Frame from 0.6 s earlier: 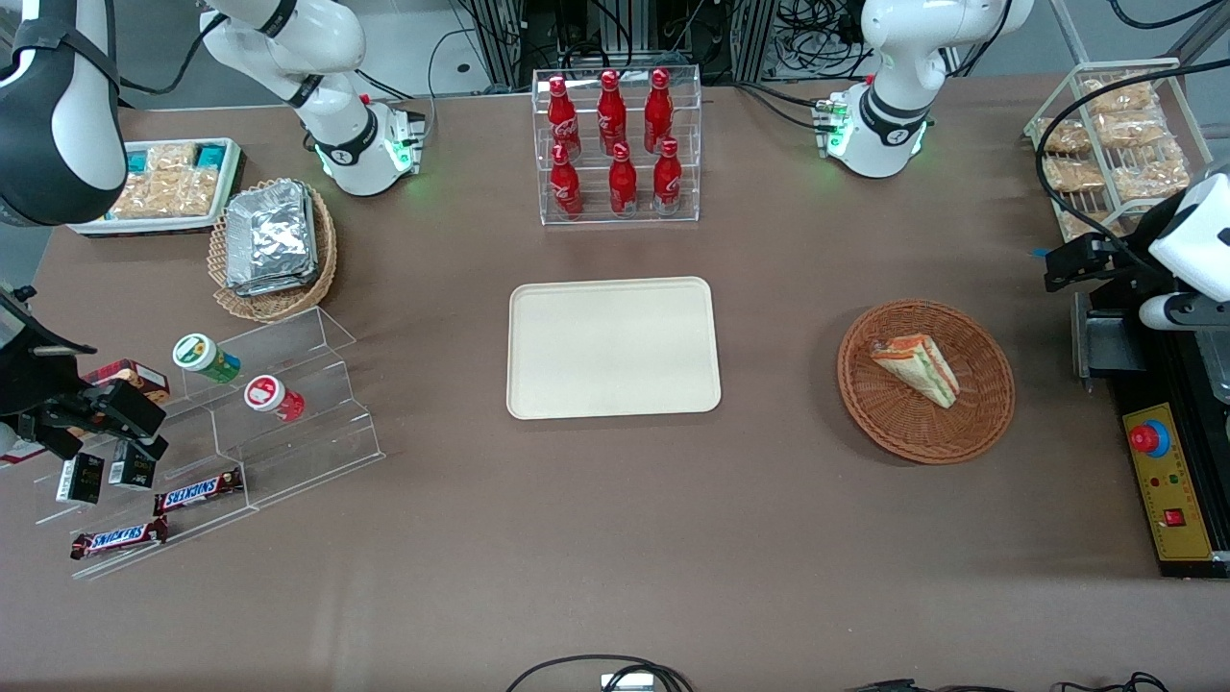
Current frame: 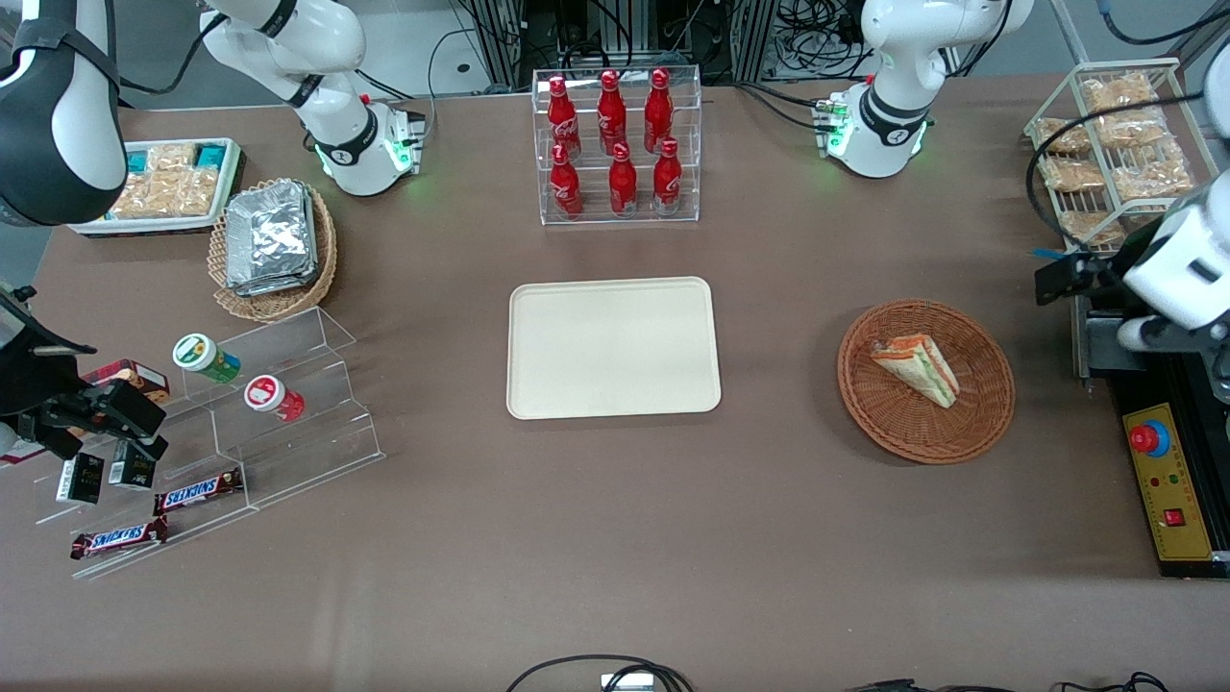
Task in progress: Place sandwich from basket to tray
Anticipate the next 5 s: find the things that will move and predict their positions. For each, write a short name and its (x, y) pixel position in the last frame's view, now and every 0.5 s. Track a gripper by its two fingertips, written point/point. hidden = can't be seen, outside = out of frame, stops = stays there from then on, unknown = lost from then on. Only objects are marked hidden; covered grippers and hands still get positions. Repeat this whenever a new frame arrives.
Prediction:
wrapped triangular sandwich: (919, 367) (919, 367) (919, 367) (919, 367) (919, 367) (919, 367) (919, 367) (909, 367) (872, 366) (836, 366) (781, 358)
gripper: (1043, 297)/(1125, 296) (979, 345)/(1046, 336) (929, 357)/(985, 340) (918, 361)/(968, 336) (906, 371)/(948, 341) (894, 372)/(933, 342) (897, 367)/(924, 347) (909, 360)/(922, 351) (917, 355)/(928, 349) (832, 342)/(844, 337) (748, 326)/(760, 325)

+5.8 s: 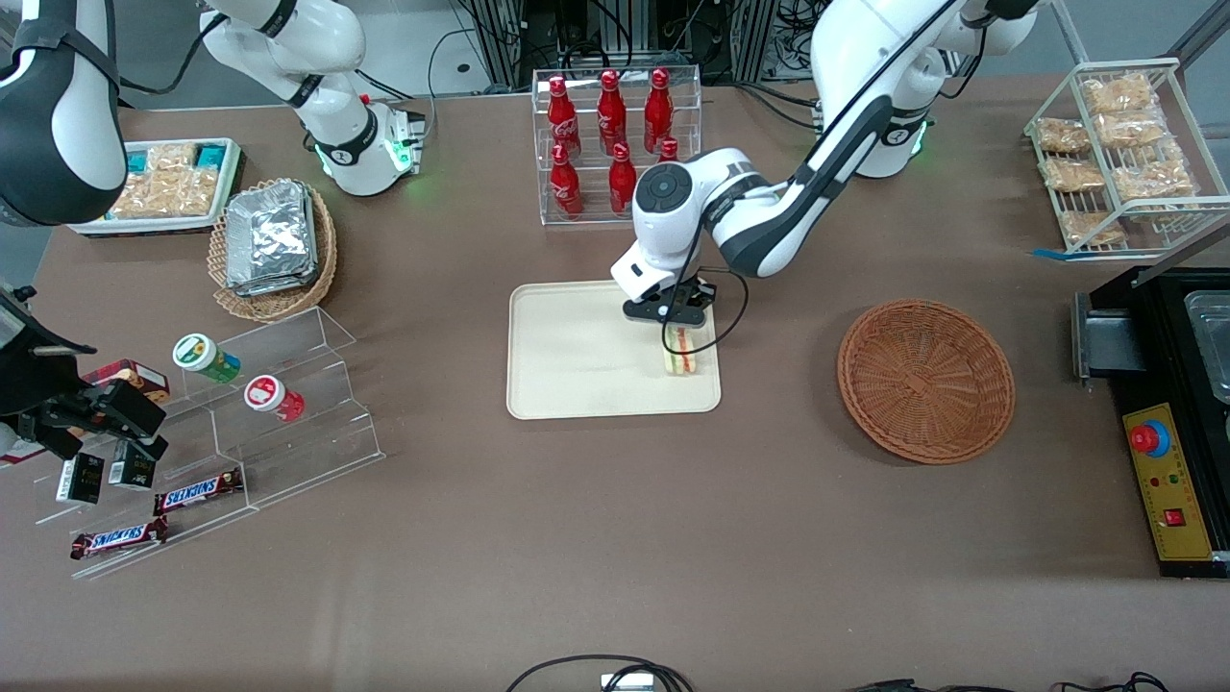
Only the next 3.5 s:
gripper: (673, 311)/(683, 312) (666, 309)/(676, 310) (653, 306)/(682, 310) (648, 330)/(700, 329) (764, 398)/(821, 376) (884, 408)/(944, 381) (949, 366)/(1018, 345) (1034, 298)/(1113, 286)

